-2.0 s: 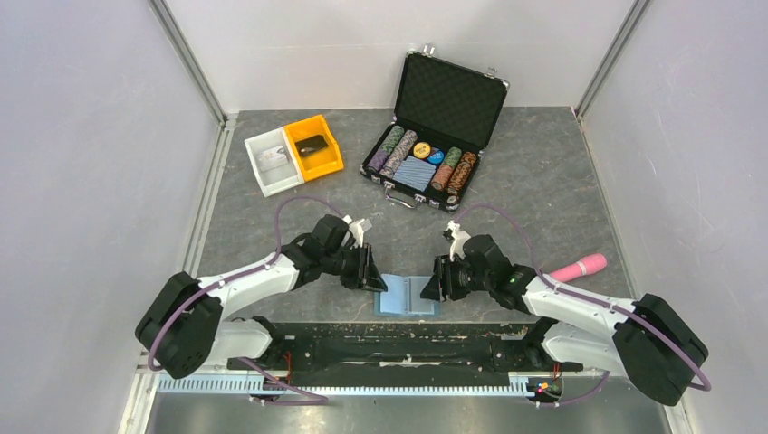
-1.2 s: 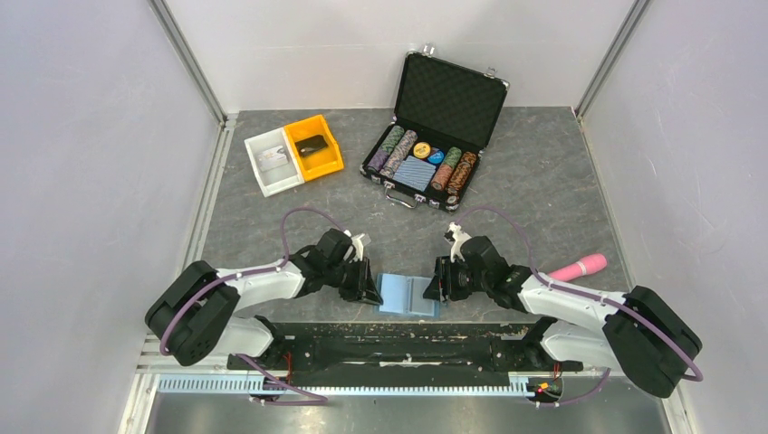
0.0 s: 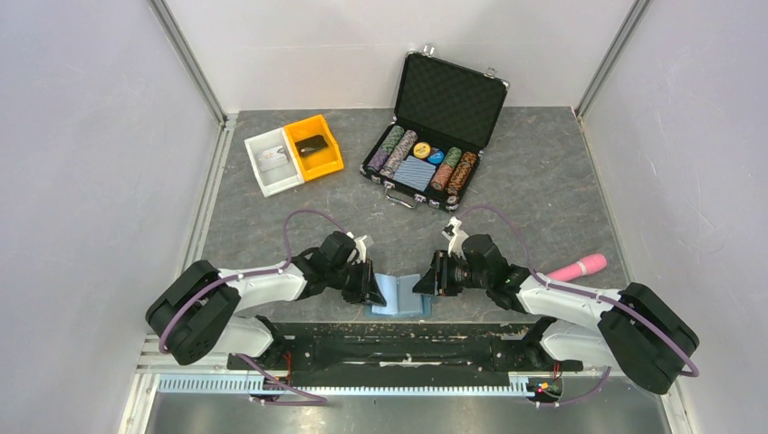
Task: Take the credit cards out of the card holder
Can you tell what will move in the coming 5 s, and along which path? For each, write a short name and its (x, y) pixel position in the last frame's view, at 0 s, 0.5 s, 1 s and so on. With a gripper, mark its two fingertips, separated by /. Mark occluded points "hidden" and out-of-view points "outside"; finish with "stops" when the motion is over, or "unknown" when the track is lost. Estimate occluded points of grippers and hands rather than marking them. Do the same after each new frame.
robot's right gripper: (413, 289)/(420, 289) (411, 289)/(417, 289) (410, 287)/(418, 285) (408, 290)/(419, 288) (413, 293)/(423, 291) (417, 292)/(428, 291) (416, 291)/(427, 290) (416, 291)/(427, 289) (415, 291)/(423, 289) (404, 289)/(409, 288) (396, 298)/(403, 296)

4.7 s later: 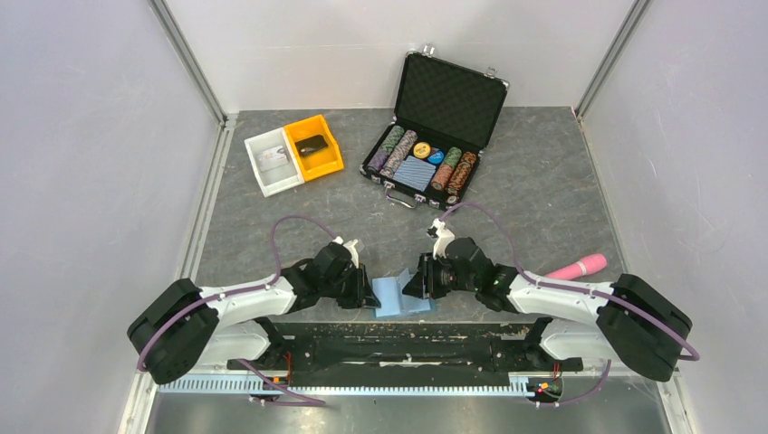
black credit card: hidden hidden (390, 295) (390, 295) (391, 295) (392, 295) (393, 295) (394, 294) (396, 293) (405, 290) (416, 282)
robot's left gripper: (376, 304)/(379, 304) (368, 301)/(375, 300) (362, 293)/(372, 291) (374, 285)/(380, 284) (378, 298)/(380, 298) stops
robot's right gripper: (403, 291)/(408, 289) (395, 299)/(402, 297) (385, 300)/(397, 296) (391, 293)/(400, 289) (396, 288)/(404, 285) (397, 295)/(405, 292) (395, 297)/(403, 295) (400, 297)/(402, 297) (406, 292)/(406, 292) (415, 289)/(415, 289) (427, 281)/(427, 281)

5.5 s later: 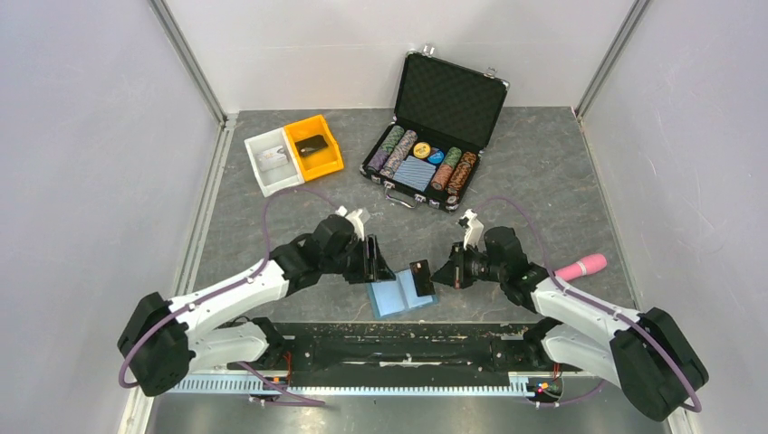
black credit card: (421, 278) (415, 284) (411, 291) (410, 298) (372, 241) (324, 187) (308, 153) (312, 143) stops
robot's left gripper: (382, 278)/(394, 277) (387, 265)/(400, 269) (396, 277)/(406, 282) (405, 284)/(405, 284) (399, 254)/(399, 254) (310, 182)/(310, 182) (299, 140)/(299, 140) (305, 139)/(305, 139) stops
robot's right gripper: (431, 277)/(431, 277) (424, 281)/(424, 281) (421, 290)/(421, 290) (420, 294)/(420, 294) (418, 279)/(429, 262) (422, 278)/(437, 260) (421, 281)/(438, 264) (419, 281)/(437, 265) stops

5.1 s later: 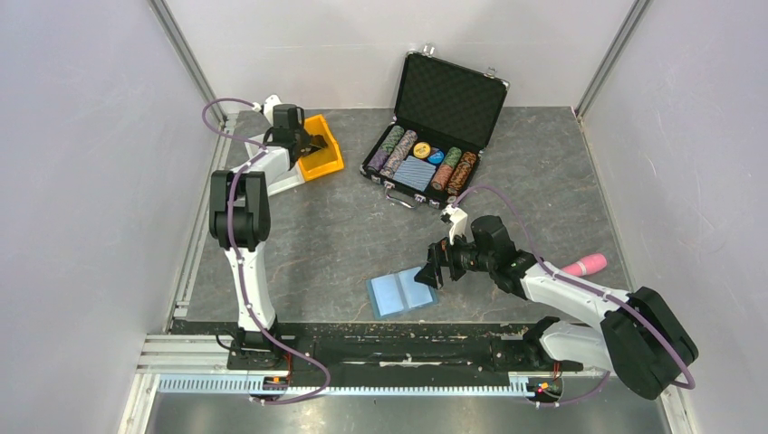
robot's left gripper: (302, 136)/(304, 135) (299, 131)/(305, 126) (299, 133)/(309, 126) (313, 148)/(323, 141) (346, 233)/(355, 229) (379, 279)/(384, 278) (374, 296)/(378, 295) (374, 296)/(378, 295) (375, 296)/(378, 295) (367, 288)/(376, 285) (329, 224)/(357, 224)
robot's right gripper: (415, 277)/(434, 262) (416, 276)/(435, 261) (415, 269)/(435, 256) (415, 268)/(437, 258) (420, 279)/(438, 274) (399, 282)/(412, 276) (408, 280)/(427, 276) (408, 282)/(420, 279) (400, 290)/(407, 287) (405, 274)/(427, 265) (434, 232)/(467, 221)

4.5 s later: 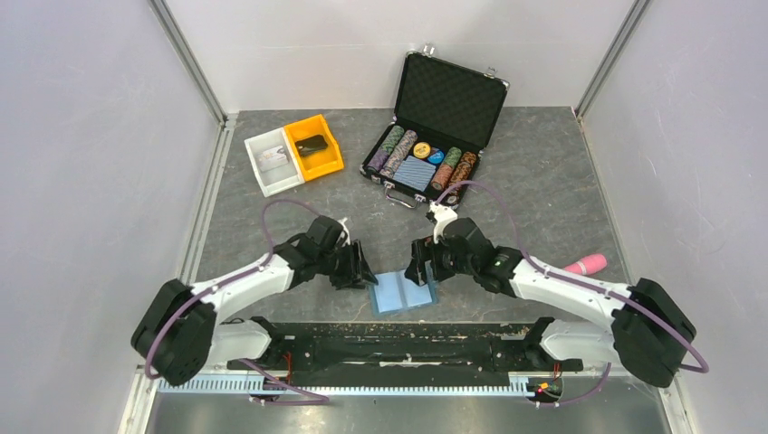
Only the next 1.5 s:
robot's left gripper: (365, 285)/(377, 281) (325, 223)/(353, 223) (302, 226)/(331, 227) unknown
robot's right gripper: (406, 273)/(430, 264) (438, 227)/(472, 217) (462, 219)/(498, 213) unknown

